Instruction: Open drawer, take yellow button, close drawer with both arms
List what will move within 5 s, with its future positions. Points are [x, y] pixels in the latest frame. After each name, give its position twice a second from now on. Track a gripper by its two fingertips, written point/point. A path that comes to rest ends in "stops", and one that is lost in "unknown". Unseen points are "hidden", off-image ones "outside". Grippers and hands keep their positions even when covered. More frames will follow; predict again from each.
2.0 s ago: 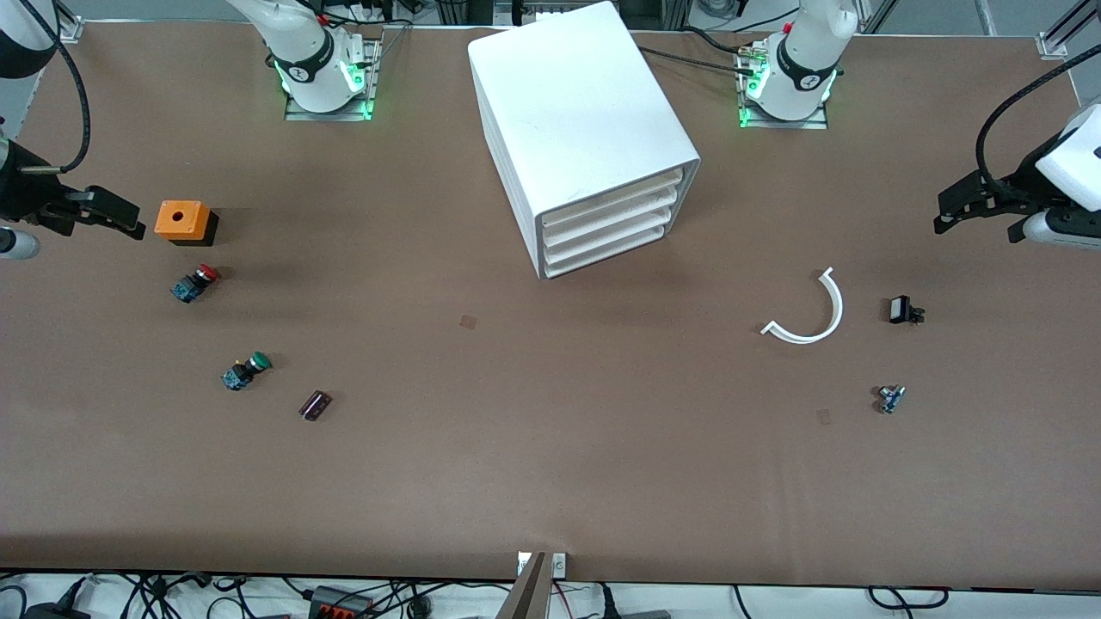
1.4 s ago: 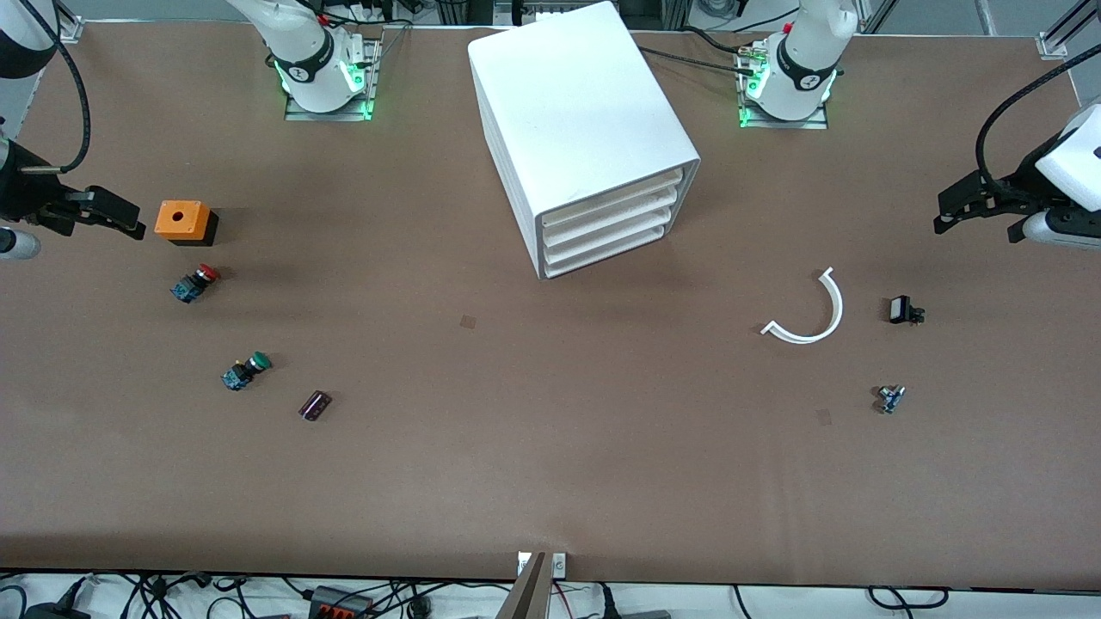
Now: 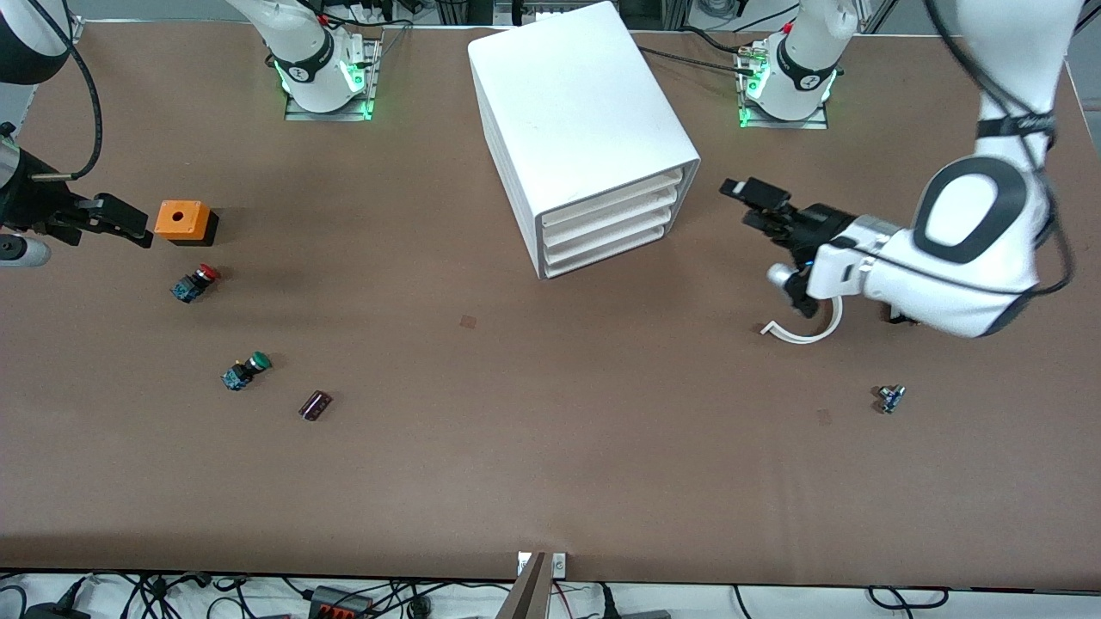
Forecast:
white top drawer: [580, 120] [580, 120] [580, 120] [582, 126] [596, 156] [614, 198] stops
robot's left gripper: [721, 186]/[742, 215] [661, 200]/[667, 226] [633, 187]/[635, 205] [626, 184]/[626, 187] [639, 204]/[639, 207] [659, 251]/[659, 254] [675, 257]/[678, 274] [749, 248]/[781, 270] [801, 279]/[851, 295] [805, 303]/[857, 317] [804, 323]/[857, 332]
robot's right gripper: [80, 240]/[146, 242] [93, 243]/[156, 245] [161, 269]/[222, 264] [195, 278]/[256, 269] [271, 305]/[330, 288] [378, 319]/[435, 298] [481, 292]/[540, 271] [559, 274]/[616, 257] [590, 258]/[643, 242] [601, 254]/[648, 238] [608, 256]/[640, 246]

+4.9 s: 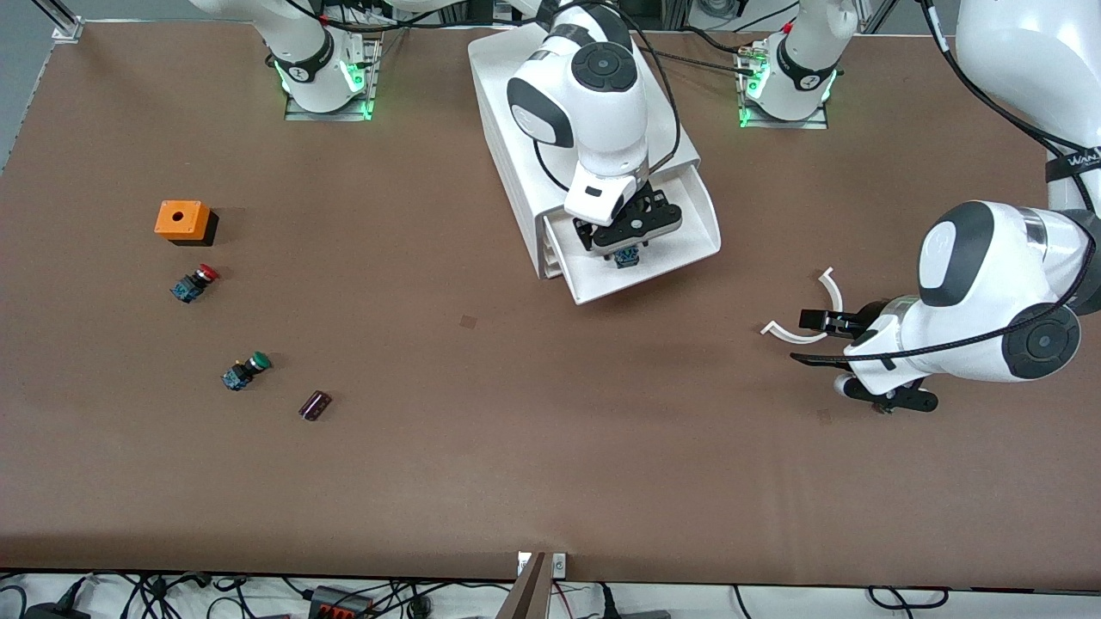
white top drawer: [616, 201] [616, 201] [616, 201] [616, 201] [614, 197] [605, 178] [595, 157] [586, 137] [581, 125] stops
yellow push button: [623, 242] [624, 251] [541, 300] [417, 340] [340, 335] [336, 326] [343, 317] stops
robot's left gripper: [804, 321]/[857, 331] [804, 323]/[857, 332] [758, 333]/[811, 331] [685, 334]/[734, 327] [643, 294]/[690, 281] [635, 265]/[682, 253] [626, 244]/[672, 234] [614, 228]/[660, 219] [607, 219]/[653, 211] [624, 235]/[670, 226] [725, 278]/[780, 279]
robot's right gripper: [606, 256]/[642, 244] [615, 262]/[637, 254] [525, 309]/[552, 306] [402, 350]/[427, 349] [319, 342]/[341, 339] [328, 331]/[349, 327] [333, 320]/[352, 316] [338, 317]/[357, 313] [334, 319]/[355, 316] [287, 335]/[335, 327] [188, 323]/[247, 318]

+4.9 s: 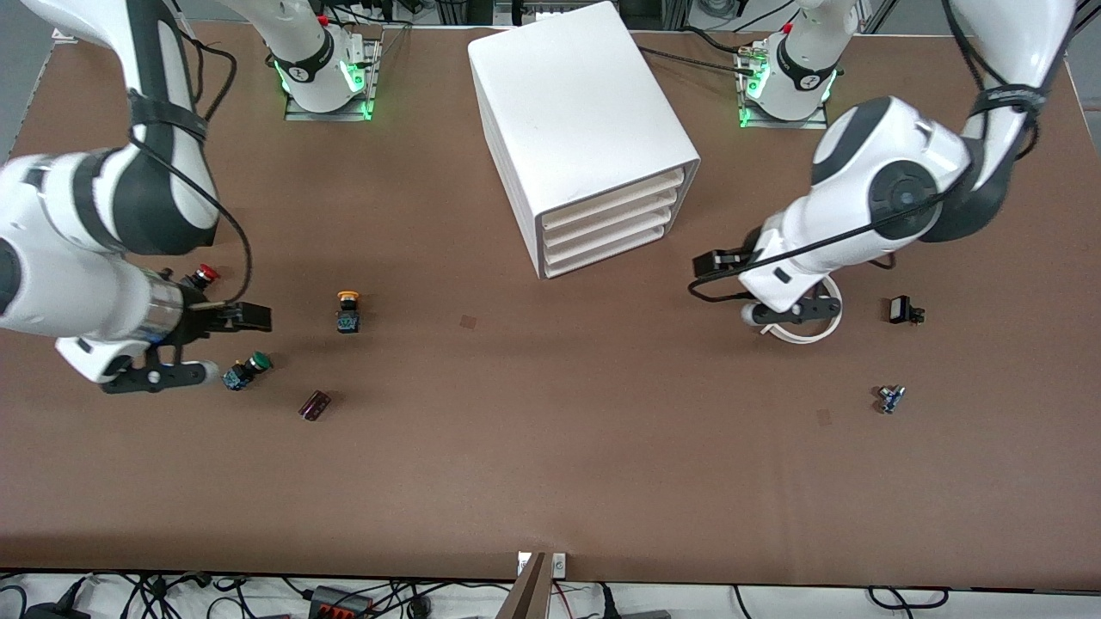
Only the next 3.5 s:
robot's left gripper: [700, 272]/[753, 268] [843, 290]/[905, 305] [943, 270]/[1013, 283] [940, 241]/[1011, 251] [936, 241]/[1007, 252] stops
robot's right gripper: [207, 331]/[264, 325] [132, 300]/[194, 299] [72, 293]/[138, 296] [24, 278]/[89, 283] [37, 265]/[102, 271] [42, 247]/[108, 254] stops

